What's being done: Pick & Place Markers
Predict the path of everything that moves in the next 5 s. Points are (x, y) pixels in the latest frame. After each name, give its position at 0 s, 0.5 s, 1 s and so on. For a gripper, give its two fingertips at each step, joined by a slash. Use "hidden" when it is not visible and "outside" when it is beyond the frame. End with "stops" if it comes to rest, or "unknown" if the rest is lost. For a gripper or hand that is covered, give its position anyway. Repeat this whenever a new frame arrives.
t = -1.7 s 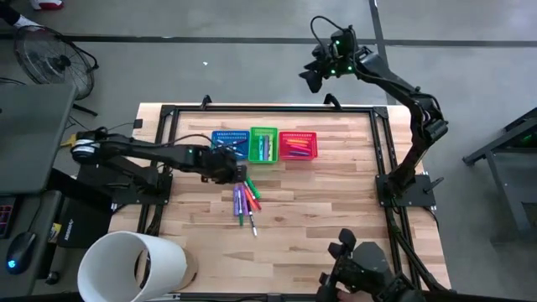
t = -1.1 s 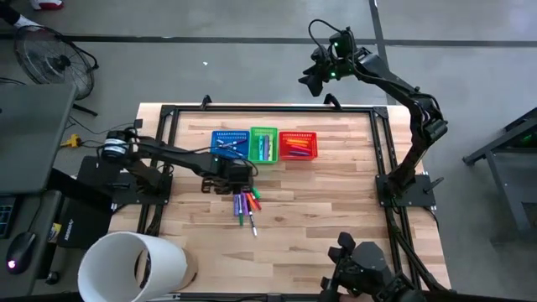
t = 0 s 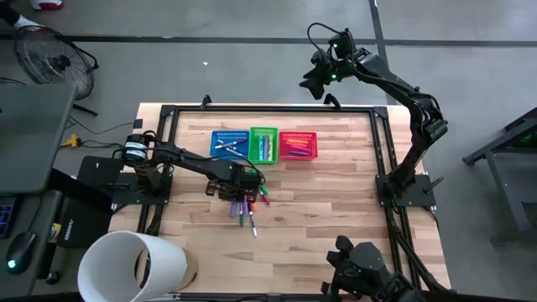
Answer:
light purple marker: (234, 203) (234, 203) (234, 199) (239, 177) (246, 156) (256, 145) stops
robot's left gripper: (227, 202)/(232, 203) (228, 203)/(232, 204) (229, 200)/(232, 201) (231, 181)/(234, 182) (247, 147)/(250, 148) (257, 136)/(260, 137) (257, 135)/(259, 135) (257, 142)/(261, 142) (254, 140)/(261, 141) (251, 126)/(257, 130) (241, 129)/(246, 135)
robot's right gripper: (299, 84)/(303, 77) (299, 85)/(302, 78) (299, 85)/(303, 78) (299, 85)/(303, 78) (300, 86)/(303, 79) (300, 87)/(303, 80) (300, 87)/(303, 80) (300, 87)/(303, 80) (301, 87)/(304, 80) (306, 96)/(309, 88) (297, 126)/(303, 118)

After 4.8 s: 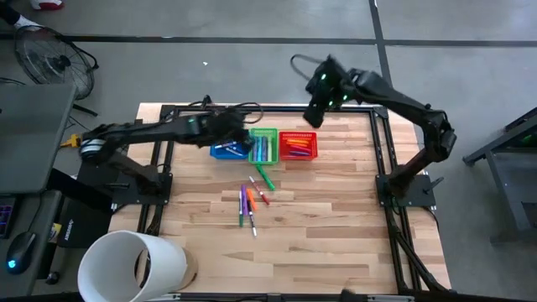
green marker: (265, 178) (265, 178) (265, 178) (266, 178) (267, 178) (268, 179) (274, 184) (280, 187) (277, 173) (268, 152) (263, 146)
robot's left gripper: (242, 124)/(248, 129) (241, 138)/(244, 145) (240, 143)/(241, 150) (240, 145)/(241, 152) (237, 147)/(238, 154) (237, 148)/(238, 155) (236, 149)/(238, 156) (236, 150)/(237, 157) (236, 150)/(237, 157) (229, 144)/(230, 151) (224, 143)/(226, 151)
robot's right gripper: (304, 111)/(309, 104) (285, 149)/(291, 140) (274, 184)/(280, 176) (262, 181)/(269, 175) (263, 178)/(270, 172) (266, 184)/(272, 180) (274, 196)/(276, 194) (280, 194)/(282, 192) (276, 176)/(278, 174) (269, 145)/(271, 144) (263, 140)/(265, 140)

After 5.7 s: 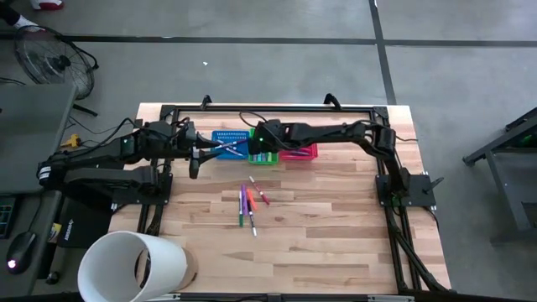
white marker with red cap: (259, 190) (259, 190) hidden hidden hidden hidden hidden hidden (262, 193) hidden (256, 138)
robot's right gripper: (263, 145)/(266, 145) (262, 148)/(267, 147) (258, 152)/(263, 150) (261, 177)/(265, 172) (261, 189)/(265, 184) (257, 192)/(261, 186) (263, 196)/(266, 191) (271, 203)/(271, 202) (275, 200)/(276, 199) (269, 182)/(270, 181) (262, 147)/(263, 146)

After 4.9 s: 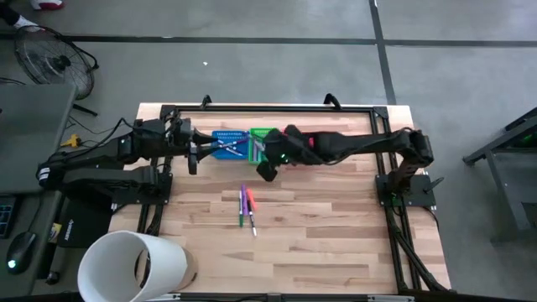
white marker with red cap: (258, 143) (248, 122) (245, 128) (245, 133) (246, 133) (246, 131) (242, 124) (232, 127) (232, 136) (232, 145) (232, 149)
robot's left gripper: (218, 140)/(220, 147) (234, 131)/(234, 139) (243, 122)/(243, 130) (244, 123)/(245, 130) (245, 127)/(245, 129) (245, 127)/(245, 128) (236, 114)/(237, 114) (221, 116)/(222, 116) (223, 131)/(223, 130) (221, 137)/(221, 136) (222, 143)/(222, 142)
robot's right gripper: (264, 153)/(265, 152) (255, 132)/(256, 131) (251, 137)/(252, 136) (255, 142)/(255, 141) (255, 142)/(255, 141) (255, 145)/(258, 137) (295, 123)/(304, 114) (315, 116)/(322, 108) (319, 110)/(326, 101) (320, 109)/(326, 100) (316, 112)/(322, 102)

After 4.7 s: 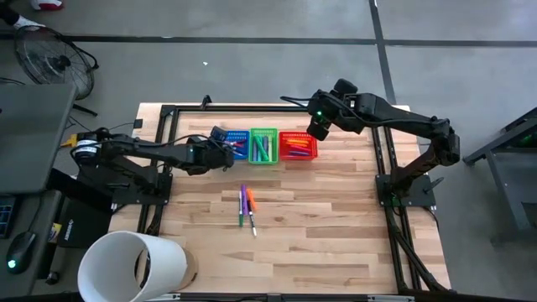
robot's left gripper: (220, 139)/(220, 138) (222, 143)/(223, 141) (220, 142)/(223, 137) (215, 126)/(218, 123) (233, 127)/(237, 126) (240, 142)/(244, 143) (237, 162)/(241, 162) (235, 179)/(240, 180) (232, 187)/(238, 189) (231, 196)/(237, 197) (228, 198)/(234, 199)
robot's right gripper: (319, 110)/(325, 101) (316, 113)/(322, 103) (316, 113)/(322, 104) (315, 114)/(321, 104) (314, 115)/(320, 106) (314, 116)/(319, 106) stops

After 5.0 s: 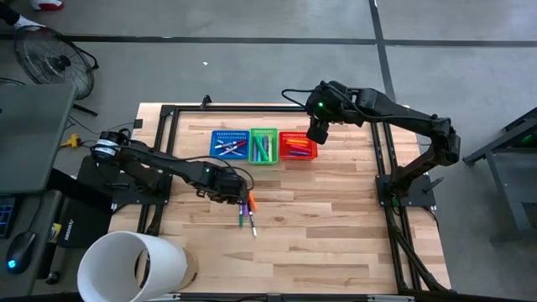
white marker with green cap: (240, 209) (240, 209) (241, 210) (262, 210) (274, 207) stops
purple marker: (244, 200) (245, 200) (245, 200) (271, 200) (279, 200) stops
orange marker: (251, 199) (251, 199) (252, 199) (277, 195) (282, 194) stops
white marker with black cap: (252, 219) (252, 219) (252, 219) (274, 223) (288, 226) (298, 231) (303, 234) (308, 237) hidden hidden hidden
robot's left gripper: (228, 198)/(234, 199) (232, 197)/(238, 199) (235, 199)/(240, 200) (238, 201)/(244, 202) (246, 190)/(251, 192) (241, 172)/(246, 176) (237, 162)/(241, 168) (232, 164)/(236, 170) stops
robot's right gripper: (311, 118)/(316, 108) (311, 119)/(316, 108) (311, 119)/(316, 108) (311, 121)/(315, 111) (324, 151)/(328, 143) (327, 177)/(334, 173) (322, 200)/(330, 199) (317, 236)/(326, 236) (317, 245)/(327, 245) (320, 249)/(330, 249) (325, 252)/(331, 251)

